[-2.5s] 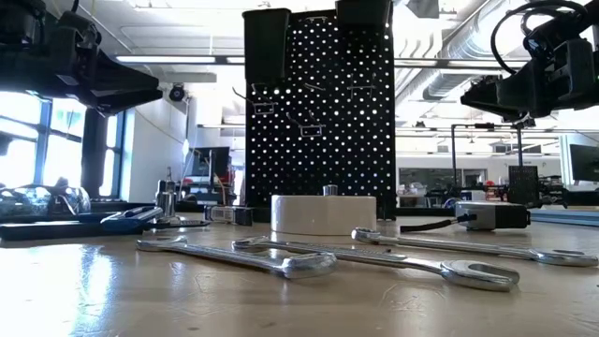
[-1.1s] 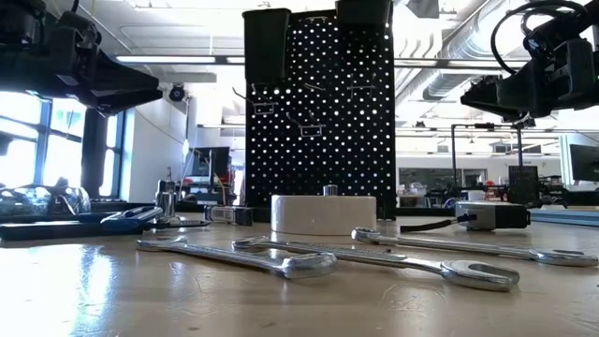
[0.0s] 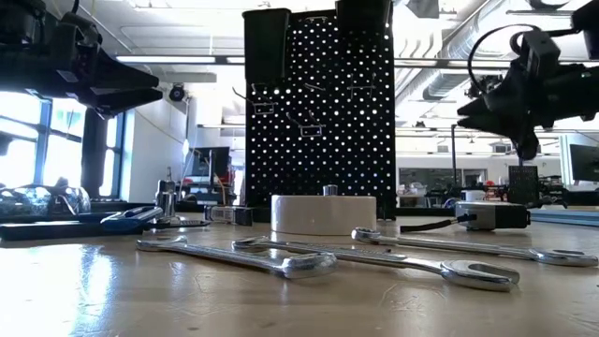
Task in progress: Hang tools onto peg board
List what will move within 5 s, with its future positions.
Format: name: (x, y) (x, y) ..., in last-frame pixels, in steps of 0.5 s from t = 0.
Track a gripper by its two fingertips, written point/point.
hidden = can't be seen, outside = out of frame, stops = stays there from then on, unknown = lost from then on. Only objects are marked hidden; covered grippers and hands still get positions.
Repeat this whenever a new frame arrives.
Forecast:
robot's left gripper: (161, 93)/(158, 82) (161, 93)/(158, 82) (161, 93)/(158, 81) (161, 94)/(158, 81) (161, 95)/(159, 82) (162, 80)/(159, 67) (167, 78)/(165, 66) (178, 120)/(176, 109) (186, 126)/(181, 115) (191, 132)/(187, 122) (193, 138)/(189, 128)
robot's right gripper: (458, 116)/(459, 125) (457, 142)/(460, 150) (457, 149)/(461, 154) (456, 140)/(458, 149) (460, 139)/(460, 148) (460, 107)/(456, 117) (419, 54)/(408, 70) (433, 109)/(418, 120) (461, 170)/(444, 175) (450, 150)/(433, 160) (460, 172)/(446, 175)

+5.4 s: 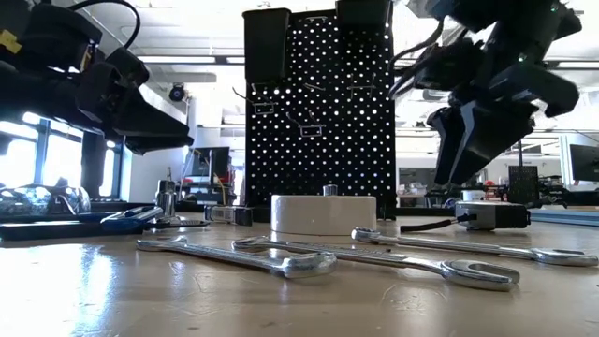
tape measure with strap: (492, 215) (492, 215) (492, 215) (446, 203) (370, 182) (354, 172) (340, 164) (337, 162) (336, 162) (336, 163) (343, 161)
white tape roll: (324, 215) (324, 215) (324, 215) (319, 215) (311, 215) stops
robot's right gripper: (453, 182)/(440, 182) (464, 229)/(447, 224) (463, 236)/(461, 236) (407, 180)/(407, 180) (340, 127)/(340, 127) (327, 121)/(327, 121) (331, 136)/(331, 136) (330, 131)/(330, 131) (327, 129)/(327, 129) (329, 138)/(329, 138) (331, 129)/(331, 129)

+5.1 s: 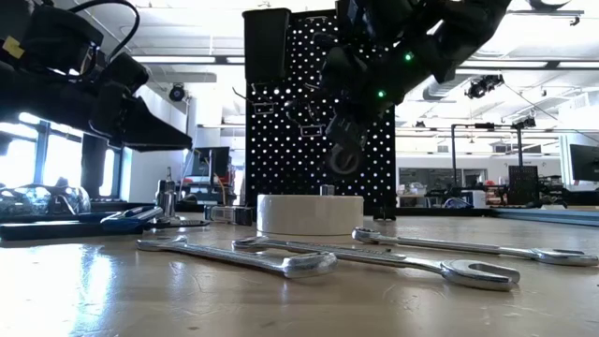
tape measure with strap: (344, 160) (357, 171) (340, 182) (333, 179) (334, 177) (333, 172) (331, 166) (329, 161) (335, 163) (340, 165) (343, 168)
chrome socket: (327, 202) (327, 202) (314, 201) (303, 201) (302, 201) stops
robot's right gripper: (331, 125)/(331, 125) (340, 140)/(340, 140) (332, 154)/(332, 154) (325, 146)/(325, 146) (321, 140)/(321, 140) (324, 128)/(324, 128) (327, 125)/(327, 125) (327, 122)/(327, 122) (330, 123)/(330, 123) (334, 129)/(334, 129) (337, 134)/(337, 134)

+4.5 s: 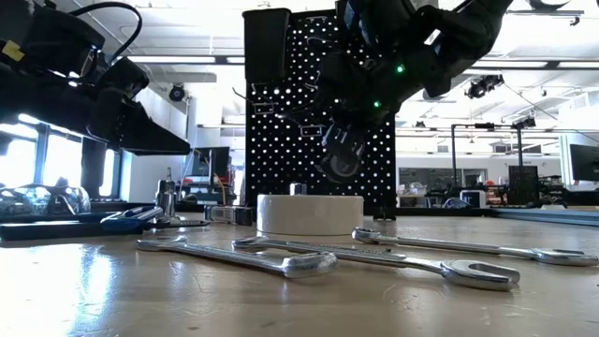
tape measure with strap: (340, 165) (343, 168) (347, 171) (344, 176) (341, 181) (322, 183) (307, 183) (313, 183) (322, 183) (323, 183) (310, 183)
robot's left gripper: (190, 150)/(189, 147) (190, 150)/(189, 148) (190, 150)/(189, 148) (190, 150)/(189, 147) (190, 150)/(189, 148) (190, 149)/(190, 148) (193, 157)/(191, 160) (171, 156)/(168, 160) (158, 177)/(159, 176) (157, 186)/(159, 184) (161, 194)/(162, 195)
robot's right gripper: (334, 129)/(334, 129) (337, 134)/(337, 134) (339, 140)/(339, 140) (338, 145)/(341, 140) (338, 136)/(345, 125) (345, 107)/(351, 92) (358, 78)/(365, 63) (382, 88)/(388, 73) (403, 116)/(407, 103) stops

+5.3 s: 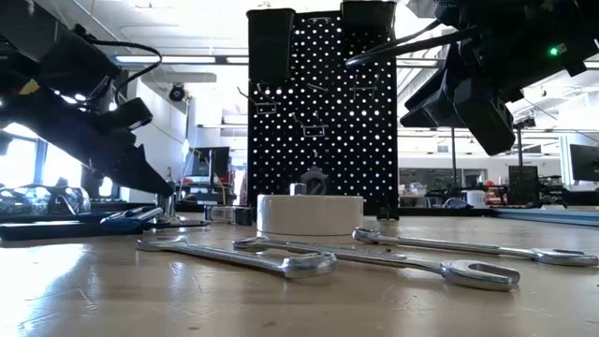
tape measure with strap: (314, 183) (328, 183) (324, 183) (313, 183) (323, 183) (315, 183) (315, 183) (315, 183) (317, 183) stops
chrome socket: (166, 206) (168, 206) (183, 193) (238, 105) hidden hidden hidden hidden hidden hidden hidden
robot's left gripper: (170, 193)/(173, 193) (177, 192)/(179, 192) (188, 181)/(189, 181) (245, 95)/(245, 93) outside outside outside outside outside (355, 8)/(358, 7) (358, 10)/(362, 9)
robot's right gripper: (404, 120)/(408, 106) (404, 121)/(408, 108) (405, 124)/(409, 111) (407, 128)/(411, 115) (409, 129)/(414, 118) (409, 135)/(415, 125) (409, 134)/(415, 125) (407, 133)/(414, 126) stops

